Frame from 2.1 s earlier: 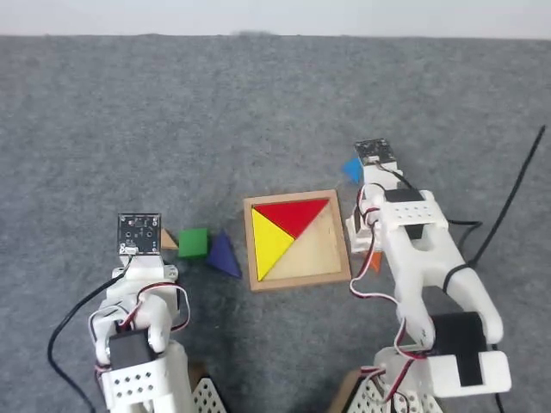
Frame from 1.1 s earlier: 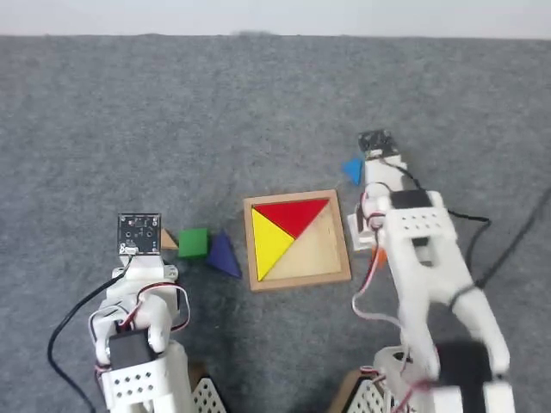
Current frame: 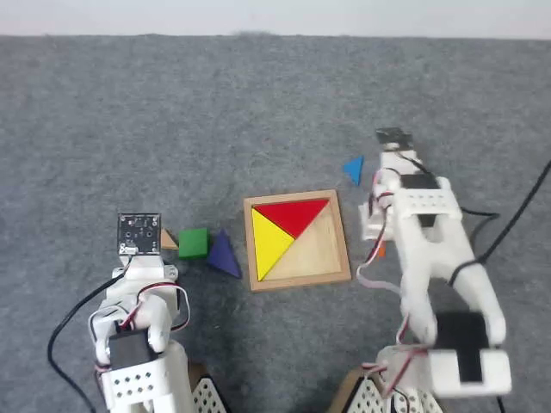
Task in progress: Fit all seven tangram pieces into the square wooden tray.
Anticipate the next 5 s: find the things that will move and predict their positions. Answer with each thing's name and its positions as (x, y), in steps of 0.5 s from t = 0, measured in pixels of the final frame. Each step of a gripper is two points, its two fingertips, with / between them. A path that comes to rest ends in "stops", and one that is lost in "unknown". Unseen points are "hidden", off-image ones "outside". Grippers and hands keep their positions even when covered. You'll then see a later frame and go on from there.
orange parallelogram: (385, 234) (314, 236) (323, 237) (324, 237) (325, 232) (324, 228) stops
left gripper: (148, 297)/(157, 297) (148, 297)/(157, 297) (148, 297)/(157, 297) (148, 297)/(157, 297) (148, 297)/(157, 297) (148, 297)/(157, 297) (148, 297)/(157, 297) (150, 297)/(159, 297) (162, 295)/(171, 297) (128, 294)/(137, 296) (105, 258)/(121, 265)
right gripper: (375, 234)/(393, 232) (307, 240)/(324, 233) (313, 236)/(331, 229) (313, 230)/(332, 222) (323, 247)/(338, 241) (326, 234)/(339, 229) (333, 237)/(346, 233) (360, 268)/(373, 264) (389, 293)/(400, 291) (394, 299)/(405, 296) (394, 300)/(405, 297)

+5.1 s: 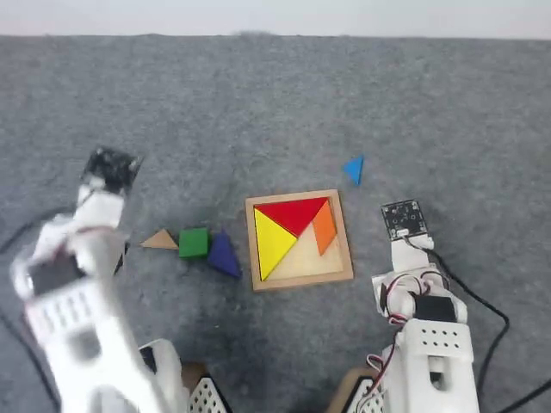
green square: (194, 243) (194, 243) (194, 243) (197, 242) (203, 239) stops
left gripper: (102, 250)/(119, 257) (136, 232)/(156, 246) (139, 232)/(160, 249) (148, 234)/(168, 254) (159, 237)/(177, 260) (157, 235)/(175, 252) (151, 227)/(174, 241) (147, 243)/(170, 263) (153, 247)/(171, 263) (157, 231)/(172, 243) (160, 222)/(175, 231)

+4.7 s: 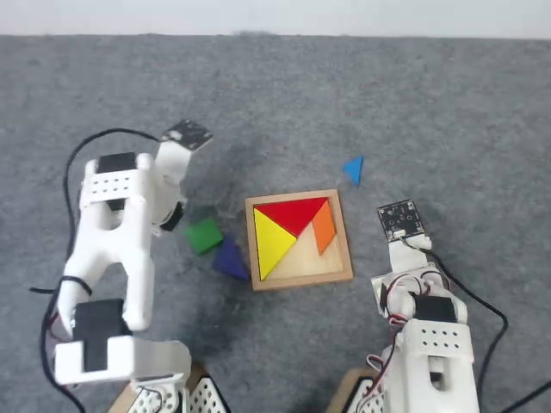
left gripper: (158, 219)/(172, 230) (162, 224)/(178, 232) (158, 225)/(174, 231) (142, 218)/(159, 225) (169, 218)/(185, 225) (224, 222)/(241, 229) (279, 226)/(296, 233) (295, 219)/(312, 226) (285, 205)/(303, 211) (261, 223)/(274, 229) (268, 237)/(278, 243)

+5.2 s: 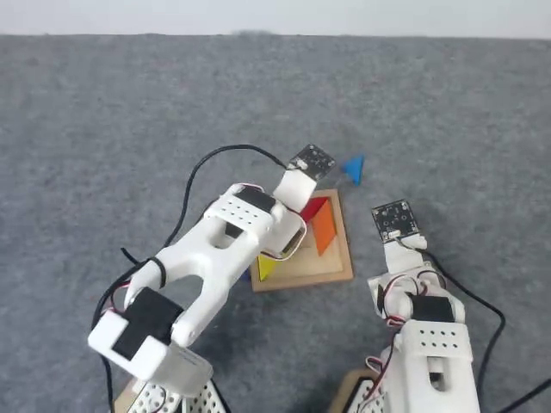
small tan triangle: (297, 239) (305, 239) hidden hidden hidden (310, 227) stops
green square: hidden (203, 236) (203, 236) (204, 236) (204, 236) (205, 237) (205, 237) (205, 237) (205, 237) (205, 235) (203, 225)
left gripper: (275, 240)/(284, 246) (285, 243)/(293, 250) (287, 255)/(294, 262) (268, 253)/(275, 260) (237, 241)/(245, 246) (203, 232)/(213, 237) (168, 237)/(183, 245) (176, 239)/(201, 256) (188, 232)/(214, 253) (190, 228)/(210, 253) (191, 218)/(208, 242)

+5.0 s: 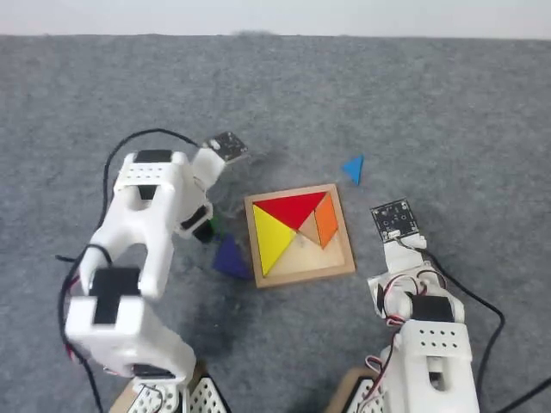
green square: (203, 225) hidden hidden hidden (296, 259) (298, 259) (299, 258) hidden hidden (302, 246) (302, 246)
left gripper: (191, 218)/(208, 242) (263, 231)/(282, 253) (297, 244)/(317, 267) (295, 247)/(319, 270) (292, 249)/(324, 272) (283, 262)/(304, 277) (278, 271)/(287, 279) (286, 260)/(293, 267) (263, 251)/(271, 258) (218, 246)/(227, 252) (184, 227)/(196, 229)
right gripper: (392, 301)/(403, 299) (392, 301)/(403, 299) (392, 301)/(403, 299) (392, 301)/(403, 299) (392, 301)/(403, 299) (392, 301)/(403, 299) (392, 301)/(403, 299) (392, 301)/(403, 299) (392, 301)/(403, 299) (392, 301)/(403, 299) (396, 287)/(408, 284)

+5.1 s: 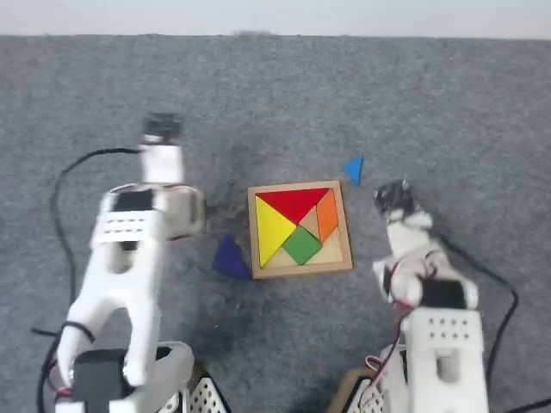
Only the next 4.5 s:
small light blue triangle: (354, 169) hidden hidden (354, 171) hidden hidden hidden (360, 173) (362, 176) (364, 187)
left gripper: (178, 223)/(191, 224) (158, 215)/(182, 213) (159, 217)/(183, 215) stops
right gripper: (397, 284)/(409, 281) (362, 184)/(380, 182) (352, 175)/(373, 175) (342, 166)/(366, 169) (345, 174)/(367, 176) (348, 182)/(368, 184) (351, 180)/(370, 184) (353, 166)/(374, 174) (352, 172)/(374, 179) (354, 187)/(373, 194)

